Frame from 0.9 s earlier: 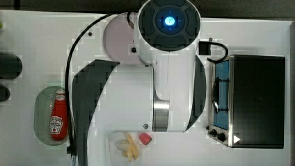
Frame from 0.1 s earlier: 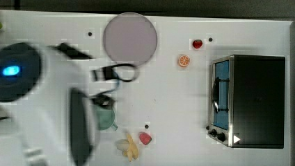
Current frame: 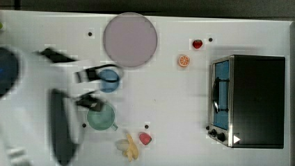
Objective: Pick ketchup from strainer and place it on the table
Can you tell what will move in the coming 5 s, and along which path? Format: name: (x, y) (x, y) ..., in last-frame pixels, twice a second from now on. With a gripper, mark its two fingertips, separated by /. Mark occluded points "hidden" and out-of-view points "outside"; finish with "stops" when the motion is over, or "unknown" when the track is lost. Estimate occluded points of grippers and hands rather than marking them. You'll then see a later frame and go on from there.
red ketchup bottle: hidden (59, 116) (59, 116) (59, 116) (59, 116) (58, 114) (56, 111) (53, 102) (95, 78) hidden (165, 92)
gripper: (95, 103)/(67, 90) (48, 121)/(20, 119) (48, 123)/(23, 123) (64, 120)/(42, 118) (67, 123)/(47, 120) (65, 117)/(51, 115) (66, 121)/(51, 120) (55, 110)/(37, 107) (94, 85)/(77, 80) (164, 85)/(149, 78) (169, 99)/(156, 93)

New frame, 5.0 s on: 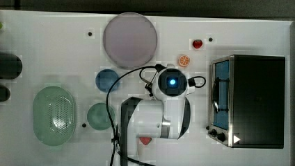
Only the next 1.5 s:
gripper: (170, 99)/(156, 92) (164, 101)/(148, 93) (163, 103)/(145, 95) (168, 81)/(145, 64)

